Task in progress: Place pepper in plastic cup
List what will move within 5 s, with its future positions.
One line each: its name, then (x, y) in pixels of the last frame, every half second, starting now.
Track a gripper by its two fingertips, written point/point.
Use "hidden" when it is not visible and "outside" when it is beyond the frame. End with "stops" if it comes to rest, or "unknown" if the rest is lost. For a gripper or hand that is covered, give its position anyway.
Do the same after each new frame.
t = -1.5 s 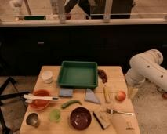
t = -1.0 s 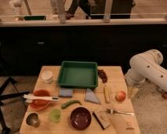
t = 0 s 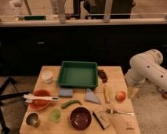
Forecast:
robot's right gripper: (129, 98)/(124, 79) (129, 98)/(124, 79) (129, 98)/(124, 79) (129, 98)/(124, 79) (115, 103)/(107, 83) (103, 105)/(93, 86) (102, 105)/(93, 86) (89, 105)/(81, 87) (77, 107)/(69, 89) (77, 106)/(70, 89) (76, 107)/(70, 90)

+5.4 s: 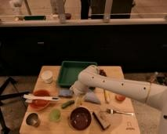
green pepper: (71, 104) (71, 104) (71, 104) (71, 104) (71, 104) (71, 104) (71, 104) (71, 104) (72, 104) (69, 99) (60, 101)
robot's right gripper: (75, 107)/(70, 90) (74, 106)/(69, 89) (72, 105)/(68, 91) (70, 107)/(67, 95) (70, 106)/(67, 97) (71, 106)/(68, 97) (72, 108)/(69, 96) (72, 107)/(70, 100) (73, 103)/(72, 102) (71, 98)/(70, 97) (62, 99)/(61, 98)

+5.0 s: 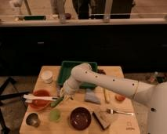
green pepper: (60, 101) (53, 107) (52, 111) (53, 113) stops
robot's right gripper: (62, 99)/(61, 98) (54, 105)/(53, 104) (53, 109)/(52, 109) (54, 112)/(53, 111) (55, 112)/(53, 111) (55, 112)/(53, 111) (55, 112)/(53, 111) (55, 112)/(53, 111) (55, 112)/(53, 111) (55, 113)/(53, 111) (58, 115)/(50, 109)

